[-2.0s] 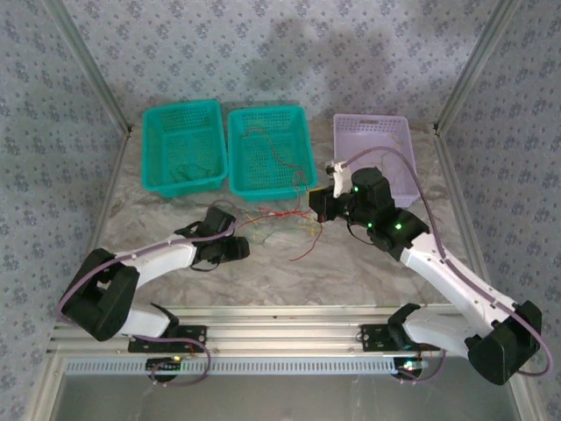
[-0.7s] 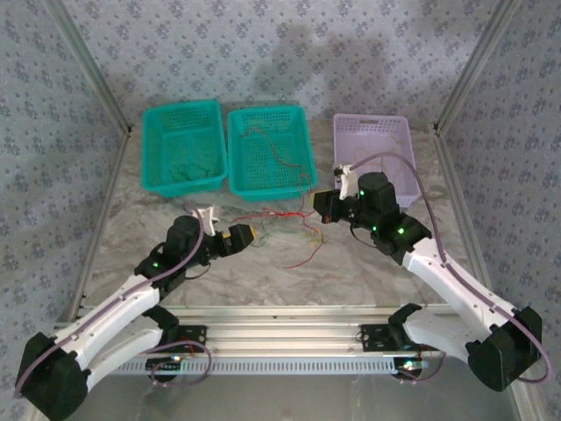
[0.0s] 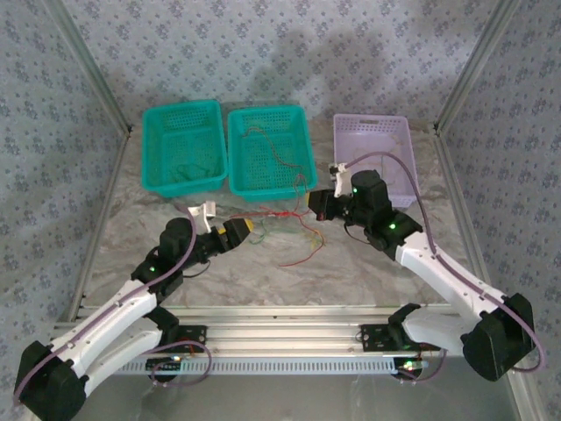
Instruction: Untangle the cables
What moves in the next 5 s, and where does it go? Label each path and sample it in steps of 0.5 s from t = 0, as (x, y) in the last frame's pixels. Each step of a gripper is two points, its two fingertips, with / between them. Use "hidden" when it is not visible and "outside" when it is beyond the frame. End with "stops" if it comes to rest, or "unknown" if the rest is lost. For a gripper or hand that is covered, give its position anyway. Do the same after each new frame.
red cable: (285, 227) (284, 232) (284, 236) (283, 235) (281, 221) (276, 213) (252, 205) (218, 195) (219, 187) (249, 148) (260, 147)
red cable: (292, 203) (285, 206) (280, 210) (280, 210) (302, 203) (326, 208) (342, 212) (352, 213) (343, 216) (338, 211) (333, 211)
yellow-green cable: (306, 232) (304, 234) (301, 237) (302, 237) (303, 224) (308, 220) (317, 222) (326, 230) (327, 239) (328, 256) (328, 256)
yellow-green cable: (253, 236) (253, 238) (252, 239) (252, 239) (251, 239) (257, 243) (258, 243) (262, 242) (265, 244) (265, 250) (265, 250)
robot's left gripper: (239, 230)/(251, 224) (241, 228)/(249, 224) (239, 226)/(245, 223) (241, 224)/(241, 224) (234, 219)/(235, 218) (211, 207)/(211, 207) (187, 196)/(187, 196) (169, 189)/(170, 189) (183, 144)/(184, 144) (227, 107)/(228, 107) (243, 92)/(244, 92)
robot's right gripper: (307, 196)/(307, 196) (300, 198)/(300, 198) (295, 202)/(295, 202) (295, 202)/(295, 202) (317, 196)/(317, 196) (343, 205)/(343, 205) (356, 210)/(357, 210) (368, 213)/(368, 213) (359, 215)/(360, 215) (358, 206)/(359, 206) (352, 207)/(352, 207)

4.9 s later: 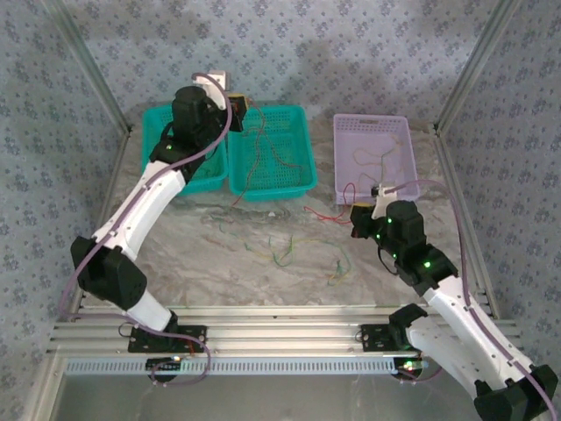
red cable: (255, 150) (280, 134) (283, 150) (284, 154) (284, 158) stops
red cable: (334, 210) (328, 215) (326, 217) (325, 218) (325, 218) (305, 186) (284, 163) (272, 166) (270, 173) stops
robot's left gripper: (242, 98)/(242, 98) (254, 98)/(255, 98) (260, 134)/(260, 134) (263, 153)/(266, 153) (256, 155)/(271, 155) (237, 113)/(266, 111) (203, 156)/(233, 149) (176, 191)/(208, 183) stops
robot's right gripper: (354, 206)/(354, 206) (347, 209)/(348, 209) (345, 211)/(346, 211) (342, 212)/(342, 212) (343, 212)/(343, 212) (328, 179)/(328, 179) (301, 146)/(301, 146) (283, 152)/(284, 152) (282, 161)/(282, 161) (273, 155)/(282, 154) (279, 133)/(295, 130)

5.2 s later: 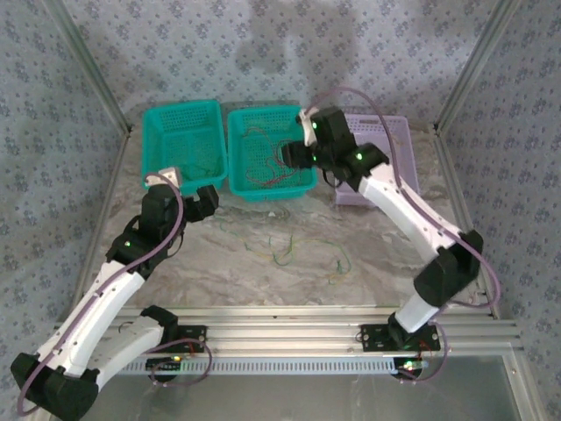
yellow-green cable: (328, 256) (328, 256) (328, 256) (327, 257) (326, 258) (320, 258) (314, 258) (313, 252) (313, 243) (326, 221) (351, 197)
yellow-green cable: (265, 250) (265, 250) (265, 250) (265, 250) (265, 250) (265, 249) (265, 247) (263, 244) (261, 246) (254, 256) (263, 262)
robot's left gripper: (177, 198)/(209, 189) (188, 209)/(217, 197) (197, 228)/(226, 216) (202, 236)/(231, 224) (206, 238)/(234, 227) (208, 243)/(236, 232) (216, 239)/(233, 233) (222, 242)/(233, 238) (228, 240)/(233, 238) (230, 240)/(230, 240) (240, 240)/(240, 240)
robot's right gripper: (287, 151)/(305, 147) (308, 224)/(333, 215) (311, 245)/(339, 235) (313, 251)/(338, 242) (319, 249)/(329, 245) (320, 248)/(327, 246) (323, 248)/(323, 247) (323, 242)/(323, 242) (324, 231)/(324, 231) (342, 212)/(342, 212) (372, 181)/(372, 181)

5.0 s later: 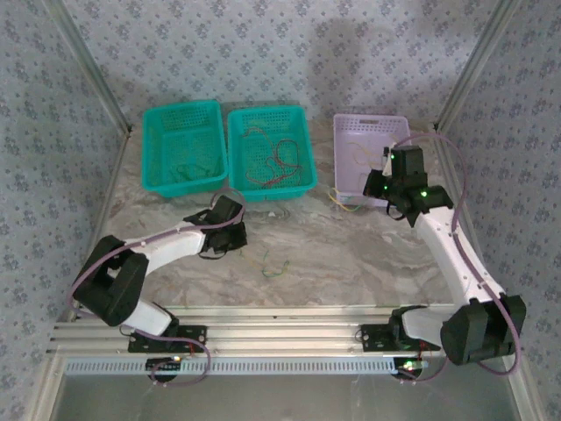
yellow-green cable: (352, 197) (365, 175) (365, 165) (363, 164) (361, 168) (362, 172) stops
yellow-green cable: (263, 262) (264, 262) (265, 260) (264, 260) (263, 260) (262, 260) (261, 260) (260, 259) (266, 249) (294, 204) (344, 161)
robot's left gripper: (239, 240)/(239, 240) (242, 234)/(242, 234) (240, 230)/(240, 230) (238, 230)/(238, 230) (237, 229)/(237, 229) (236, 230)/(236, 230) (234, 231)/(234, 231) (232, 228)/(232, 228) (232, 224)/(232, 224) (260, 168)/(260, 168) (317, 113)/(317, 113)
robot's right gripper: (371, 181)/(372, 181) (387, 158)/(387, 158) (387, 155)/(387, 155) (383, 155)/(383, 155) (380, 164)/(380, 164) (377, 169)/(378, 170) (369, 152)/(381, 156) (371, 140)/(395, 149) (372, 180)/(404, 191) (385, 207)/(418, 219) (384, 215)/(418, 226)

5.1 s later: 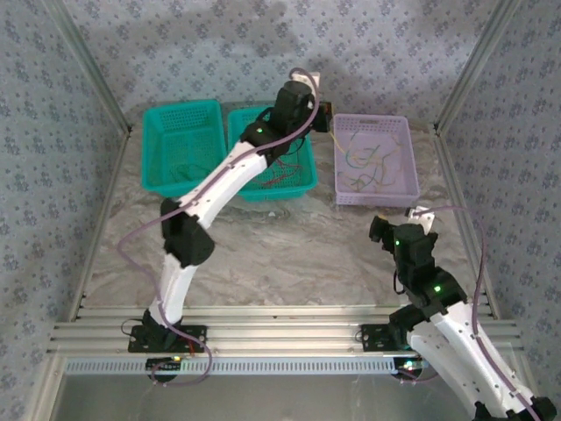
yellow-green cable: (355, 152) (366, 160) (374, 179) (372, 181) (369, 180) (363, 178) (360, 176) (360, 176) (360, 175) (358, 173) (356, 172)
robot's left gripper: (328, 107)/(328, 107) (344, 119)/(344, 119) (363, 147)/(363, 147) (358, 154)/(358, 154) (354, 155)/(364, 157) (351, 141)/(377, 147) (327, 100)/(362, 108) (260, 145)/(294, 152) (157, 194)/(192, 187) (140, 218)/(173, 209) (132, 218)/(163, 207)
robot's right gripper: (382, 218)/(416, 228) (382, 223)/(417, 231) (380, 226)/(416, 233) (380, 226)/(416, 232) (380, 226)/(416, 232) (379, 226)/(415, 232) (375, 207)/(411, 214) (412, 192)/(442, 209) (396, 201)/(425, 212) (382, 198)/(412, 203) (381, 200)/(411, 205)

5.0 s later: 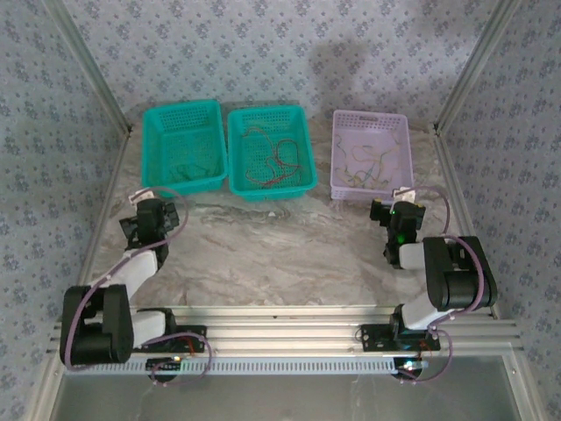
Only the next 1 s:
robot's left gripper: (133, 218)/(164, 207) (152, 207)/(182, 201) (152, 204)/(182, 198)

